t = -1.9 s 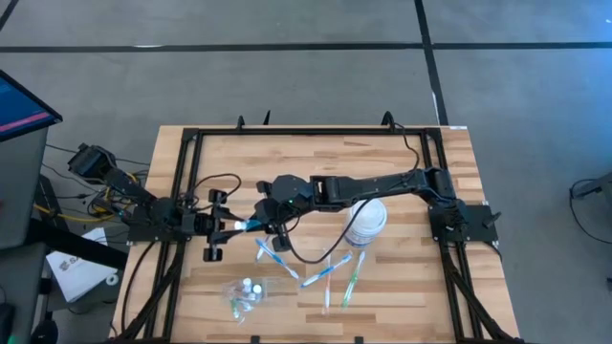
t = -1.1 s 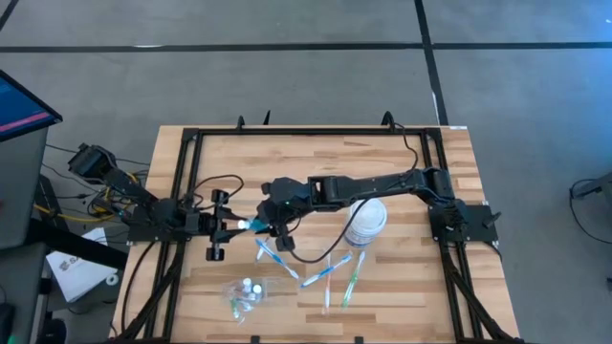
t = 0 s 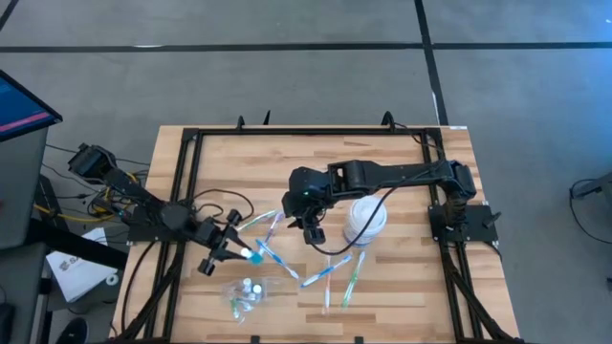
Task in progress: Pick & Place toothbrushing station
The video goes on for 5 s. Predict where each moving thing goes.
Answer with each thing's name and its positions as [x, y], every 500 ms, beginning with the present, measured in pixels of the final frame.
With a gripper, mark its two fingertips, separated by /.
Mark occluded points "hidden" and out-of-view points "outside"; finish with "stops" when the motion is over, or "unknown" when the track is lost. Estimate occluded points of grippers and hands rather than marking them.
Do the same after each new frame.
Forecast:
small blue mouthwash bottle: [252, 256] [251, 264] [254, 277] [252, 283] [249, 288] stops
robot's left gripper: [251, 252]/[247, 258] [252, 259]/[249, 265] [256, 273]/[251, 279] [247, 285]/[242, 290] [244, 288]/[239, 293] [248, 289]/[243, 294] [250, 290]/[245, 295] [252, 288]/[244, 296] [257, 281]/[251, 289] [264, 263]/[261, 270] [262, 235]/[262, 241]

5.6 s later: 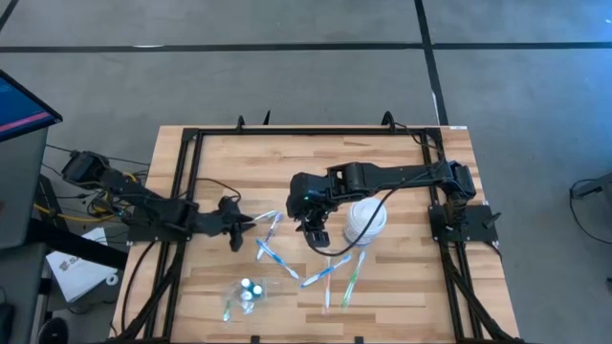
wrapped green toothbrush: [253, 222] [253, 222] [253, 222] [253, 222] [253, 222] [253, 222] [252, 223] [254, 225] [258, 231] [261, 242] [260, 252]
robot's left gripper: [253, 219]/[255, 223] [246, 218]/[248, 223] [245, 218]/[247, 222] [255, 211]/[258, 216] [263, 211]/[265, 216] [261, 214]/[263, 219] [261, 216]/[262, 217] [265, 216]/[265, 216] [268, 223]/[268, 224] [272, 234]/[272, 234] [267, 247]/[267, 247]
robot's right gripper: [297, 230]/[296, 222] [297, 231]/[296, 222] [297, 231]/[296, 222] [297, 230]/[296, 222] [298, 231]/[296, 222] [298, 231]/[297, 222] [298, 230]/[297, 222] [299, 231]/[298, 223] [305, 237]/[303, 229] [317, 238]/[315, 229] [326, 249]/[324, 240]

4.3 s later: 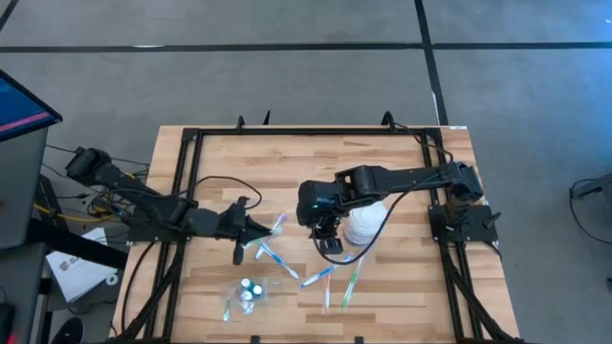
wrapped green toothbrush: [261, 239] [260, 247] [259, 264] [263, 277] [266, 285] [270, 292] [273, 291] [273, 291] [278, 291] stops
robot's left gripper: [271, 231]/[271, 231] [270, 239]/[270, 240] [265, 259]/[265, 260] [277, 274]/[277, 274] [281, 278]/[281, 279] [288, 287]/[288, 287] [290, 285]/[289, 288] [290, 285]/[289, 288] [290, 286]/[287, 292] [289, 275]/[287, 282] [278, 240]/[279, 246]
robot's right gripper: [310, 237]/[308, 229] [322, 245]/[320, 236] [328, 253]/[326, 244] stops

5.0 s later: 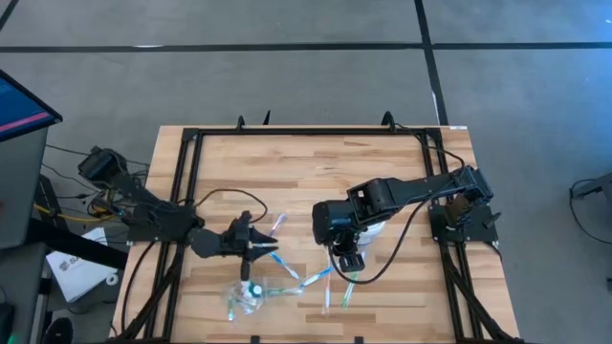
robot's left gripper: [278, 240]/[279, 246] [277, 218]/[278, 223] [270, 215]/[272, 219] [268, 223]/[271, 226] [271, 224]/[274, 227] [273, 225]/[276, 228] [275, 227]/[275, 228] [277, 223]/[277, 223] [279, 219]/[279, 219] [276, 216]/[276, 216] [276, 222]/[276, 222]

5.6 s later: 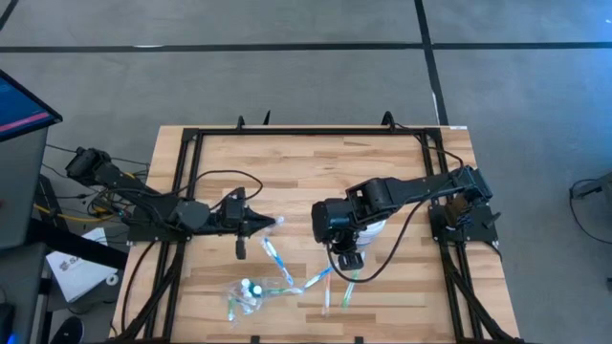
wrapped purple toothbrush: [272, 228] [268, 227] [271, 247] [275, 264] [278, 278] [278, 284] [278, 286] [276, 290] [278, 296] stops
robot's left gripper: [275, 220]/[275, 220] [269, 222]/[269, 222] [271, 244]/[271, 244] [277, 262]/[277, 262] [282, 277]/[282, 277] [283, 283]/[283, 283] [281, 284]/[281, 284] [279, 288]/[279, 289] [280, 286]/[276, 294] [286, 274]/[283, 282] [284, 247]/[283, 255]

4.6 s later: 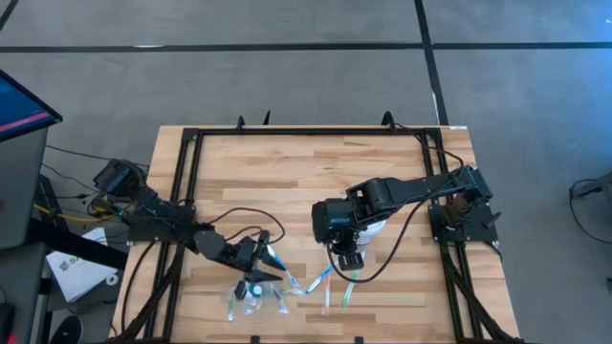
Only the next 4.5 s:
robot's left gripper: [286, 270]/[284, 278] [283, 244]/[282, 251] [281, 238]/[280, 245] [280, 243]/[278, 250] [277, 246]/[275, 252] [273, 246]/[271, 253] [271, 250]/[268, 256] [274, 252]/[271, 258] [274, 248]/[272, 254] [274, 246]/[272, 250]

